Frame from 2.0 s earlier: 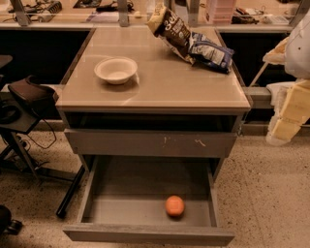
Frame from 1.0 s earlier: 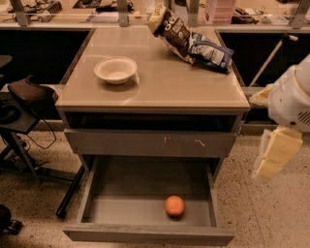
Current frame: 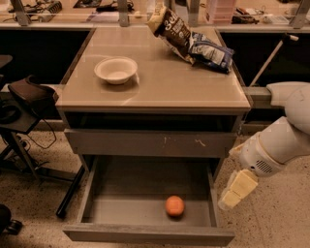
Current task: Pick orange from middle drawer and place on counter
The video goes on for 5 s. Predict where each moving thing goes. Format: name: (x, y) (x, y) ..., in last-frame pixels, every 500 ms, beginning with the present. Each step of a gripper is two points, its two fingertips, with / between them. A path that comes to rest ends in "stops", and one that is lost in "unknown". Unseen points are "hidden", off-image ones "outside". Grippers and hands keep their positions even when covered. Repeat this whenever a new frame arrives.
robot gripper with yellow fingers: (223, 206)/(231, 152) (221, 204)/(233, 152) (220, 202)/(236, 153) (204, 191)/(228, 157) (198, 181)/(223, 159) (193, 189)/(217, 168) (180, 206)/(203, 190) (175, 206)/(197, 192) (169, 208)/(189, 195) (163, 212)/(181, 197) (162, 214)/(179, 198)

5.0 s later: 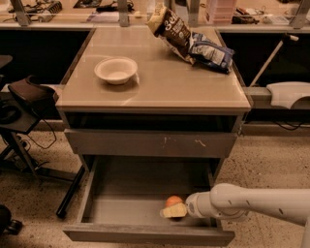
orange: (175, 206) (175, 206) (175, 206) (174, 206) (172, 206) (173, 202) (174, 187) (181, 166) (184, 155) (206, 137) (214, 129)
robot gripper with yellow fingers: (162, 214)/(179, 198) (158, 212)/(175, 199) (157, 209)/(172, 201) (160, 208)/(170, 203) (164, 207)/(168, 205) (164, 202)/(168, 201) (165, 187)/(170, 186) (174, 166)/(177, 166) (177, 155)/(180, 156) (197, 138)/(202, 135) (203, 130)/(209, 126)

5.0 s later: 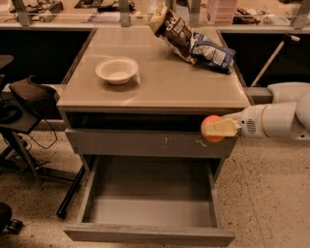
orange: (214, 129) (216, 120) (230, 96) (221, 76) (219, 60) (215, 67) (205, 88) (202, 92) (198, 91) stops
robot gripper with yellow fingers: (203, 130)/(209, 126) (206, 120)/(211, 118) (218, 94)/(225, 95) (210, 72)/(216, 76) (207, 55)/(214, 60) (204, 61)/(211, 67) (195, 81)/(201, 87) (189, 87)/(197, 86) (186, 85)/(194, 81) stops

